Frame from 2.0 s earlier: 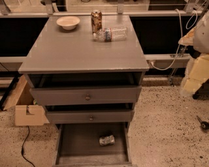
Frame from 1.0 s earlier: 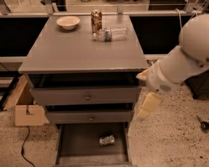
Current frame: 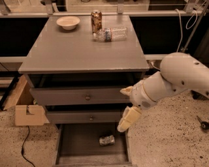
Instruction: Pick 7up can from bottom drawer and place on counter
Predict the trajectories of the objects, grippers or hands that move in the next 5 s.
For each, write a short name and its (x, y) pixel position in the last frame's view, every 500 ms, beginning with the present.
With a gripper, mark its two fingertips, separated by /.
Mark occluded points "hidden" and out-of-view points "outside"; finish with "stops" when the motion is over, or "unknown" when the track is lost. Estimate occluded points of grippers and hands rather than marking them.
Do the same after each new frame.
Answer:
robot gripper: (121, 91)/(120, 130) (124, 104)/(125, 139) (125, 116)/(126, 150) (123, 124)/(125, 156) (121, 125)/(123, 156) (117, 127)/(119, 155) (113, 128)/(115, 155) (111, 128)/(112, 154) (109, 129)/(111, 154) (108, 130)/(109, 154) (107, 133)/(108, 153)

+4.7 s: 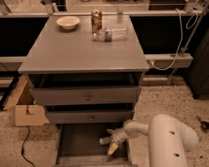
crumpled silver 7up can: (107, 141) (105, 141) (103, 142) (106, 141) (110, 141) (115, 140) (118, 139) (120, 137) (123, 131) (124, 126) (126, 113)
robot gripper: (107, 130)/(109, 154) (107, 134)/(108, 152) (106, 138)/(106, 151) (109, 137)/(109, 150) (114, 136)/(115, 149) (120, 134)/(121, 149) (121, 133)/(124, 148) (122, 131)/(126, 147) (126, 124)/(132, 142) (127, 118)/(133, 137) (129, 106)/(135, 125)

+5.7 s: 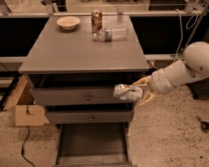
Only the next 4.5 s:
crumpled silver 7up can: (128, 93) (126, 84) (124, 70) (119, 56) (112, 47) (107, 43) (101, 41) (97, 42) (95, 44) (95, 46)
robot gripper: (132, 85)/(139, 104) (130, 76)/(136, 96) (128, 62)/(134, 82) (125, 48)/(130, 68) (120, 38)/(122, 57) (115, 36)/(115, 53) (109, 35)/(108, 51) (104, 35)/(103, 51) (102, 37)/(102, 53) (101, 39)/(102, 55)

